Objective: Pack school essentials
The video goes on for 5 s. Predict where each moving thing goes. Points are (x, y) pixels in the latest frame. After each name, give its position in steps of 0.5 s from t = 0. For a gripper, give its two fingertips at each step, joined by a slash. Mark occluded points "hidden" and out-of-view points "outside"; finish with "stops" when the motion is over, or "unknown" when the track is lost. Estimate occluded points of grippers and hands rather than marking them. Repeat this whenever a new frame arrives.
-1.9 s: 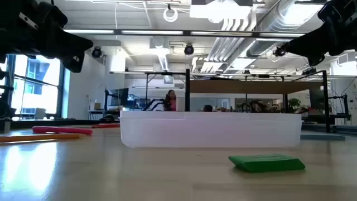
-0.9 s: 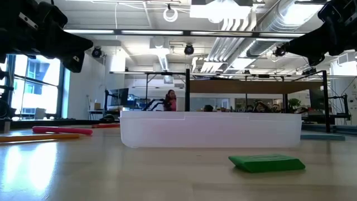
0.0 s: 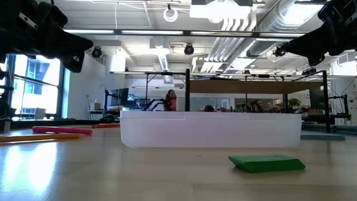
robot's left gripper: (95, 46)/(95, 46) (95, 46)/(95, 46) (95, 46)/(95, 46) (95, 46)/(95, 46) (99, 50)/(95, 45) (104, 43)/(101, 35) (112, 48)/(115, 44) (119, 66)/(126, 62) (127, 87)/(135, 85) (129, 100)/(137, 98) (128, 108)/(136, 106)

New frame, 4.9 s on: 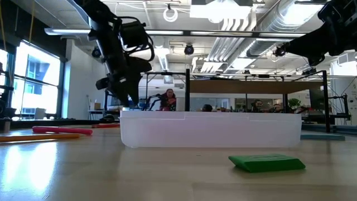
dark pencil with red eraser cap: hidden hidden hidden hidden hidden hidden hidden hidden hidden (162, 42) (183, 12)
robot's left gripper: (129, 105)/(137, 103) (126, 119)/(134, 118) (127, 123)/(134, 122) (127, 122)/(134, 122) (125, 128)/(131, 129) (129, 128)/(131, 128) (129, 128)/(130, 128) (123, 116)/(124, 116) (126, 83)/(127, 83) (148, 38)/(149, 37) (157, 28)/(158, 26)

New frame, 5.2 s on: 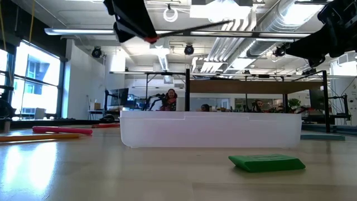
dark pencil with red eraser cap: (188, 30) (196, 75) (199, 94) (197, 97) (195, 100) (194, 103) hidden hidden hidden hidden hidden
robot's left gripper: (158, 45)/(159, 43) (162, 88)/(163, 86) (161, 105)/(161, 104) (157, 109)/(157, 108) (157, 110)/(156, 109) (155, 109)/(155, 108) (159, 110)/(158, 107) (164, 95)/(162, 90) (160, 55)/(154, 45) (147, 67)/(140, 55) (124, 82)/(117, 71)
robot's right gripper: (289, 48)/(285, 52) (289, 50)/(285, 55) (289, 52)/(285, 56) (289, 52)/(285, 56) (289, 52)/(285, 56) (289, 52)/(285, 56) (289, 52)/(285, 56) (289, 52)/(285, 56) (289, 53)/(286, 57) (289, 54)/(286, 59) (287, 30)/(283, 38)

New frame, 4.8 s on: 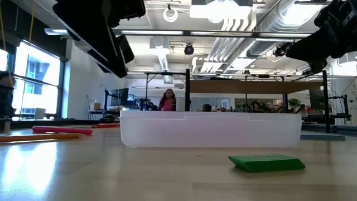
green eraser: (267, 163) (267, 163) (267, 163) (267, 163) (267, 163) (267, 163) (267, 163) (267, 163) (266, 163) (264, 162) (258, 144)
robot's left gripper: (133, 79)/(126, 68) (122, 84)/(117, 71) (113, 90)/(109, 79) (98, 98)/(92, 89) (91, 102)/(86, 96) (87, 104)/(81, 98) stops
robot's right gripper: (288, 48)/(285, 54) (281, 20)/(274, 32) (271, 1)/(259, 17) outside/(249, 12) (262, 8)/(238, 30) (285, 32)/(244, 57) (299, 136)/(251, 134) (292, 184)/(251, 168) (274, 178)/(253, 169) (280, 198)/(267, 190) (274, 170)/(264, 165)

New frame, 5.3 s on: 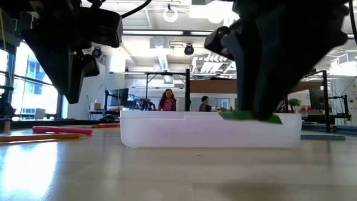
green eraser: (250, 117) (210, 55) hidden hidden hidden hidden hidden hidden hidden hidden hidden
robot's left gripper: (86, 104)/(80, 99) (87, 104)/(81, 98) (87, 104)/(80, 99) (85, 105)/(79, 100) (82, 105)/(76, 99) (82, 105)/(75, 100) (64, 110)/(59, 104) outside outside outside outside
robot's right gripper: (253, 117)/(245, 116) (206, 41)/(205, 42) (192, 64)/(192, 65) (203, 108)/(202, 108) (210, 128)/(208, 127) (223, 129)/(217, 125) (217, 77)/(213, 76) (221, 41)/(219, 43) (221, 41)/(220, 44) (222, 42)/(221, 44) (224, 42)/(222, 45)

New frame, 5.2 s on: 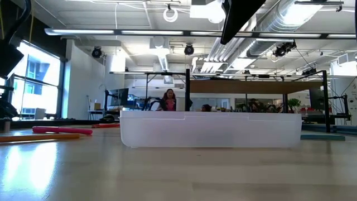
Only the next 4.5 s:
orange pencil with pink eraser cap: (33, 137) (37, 136) (41, 135) (83, 99) (134, 55) (175, 48) (194, 59) hidden hidden hidden
robot's left gripper: outside outside outside outside (90, 65)/(90, 64) (148, 66)/(148, 65) (156, 91)/(155, 90) (155, 109)/(154, 108) (156, 109)/(155, 108) (150, 102)/(147, 99)
robot's right gripper: (224, 43)/(223, 45) (231, 46)/(230, 48) (233, 47)/(231, 48) (235, 35)/(234, 37) (235, 14)/(236, 19) (233, 9)/(236, 12) (234, 9)/(236, 12) stops

